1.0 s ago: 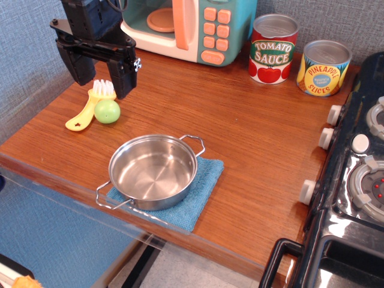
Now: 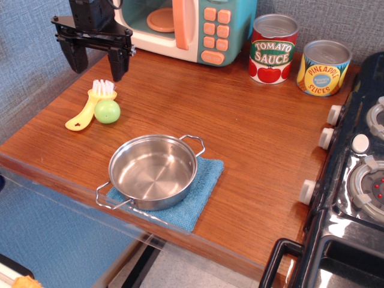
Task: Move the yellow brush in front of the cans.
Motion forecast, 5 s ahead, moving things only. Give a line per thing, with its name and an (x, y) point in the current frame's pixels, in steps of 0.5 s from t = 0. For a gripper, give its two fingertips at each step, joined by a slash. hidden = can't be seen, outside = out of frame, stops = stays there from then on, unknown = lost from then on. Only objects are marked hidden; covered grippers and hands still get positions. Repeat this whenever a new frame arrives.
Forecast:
yellow brush with white bristles: (92, 105) (92, 105) (92, 105) (91, 105) (89, 105) (108, 99) (141, 90) (184, 84) (268, 91) (263, 116) (257, 131)
black robot gripper: (79, 71)/(118, 80) (81, 78)/(119, 85) (84, 85)/(121, 92) (83, 90)/(118, 96) (81, 95)/(116, 100) (100, 90)/(135, 96) (133, 79)/(170, 87) (174, 73)/(214, 81) (254, 82)/(295, 88) (249, 106)/(289, 111) (242, 121)/(284, 126)

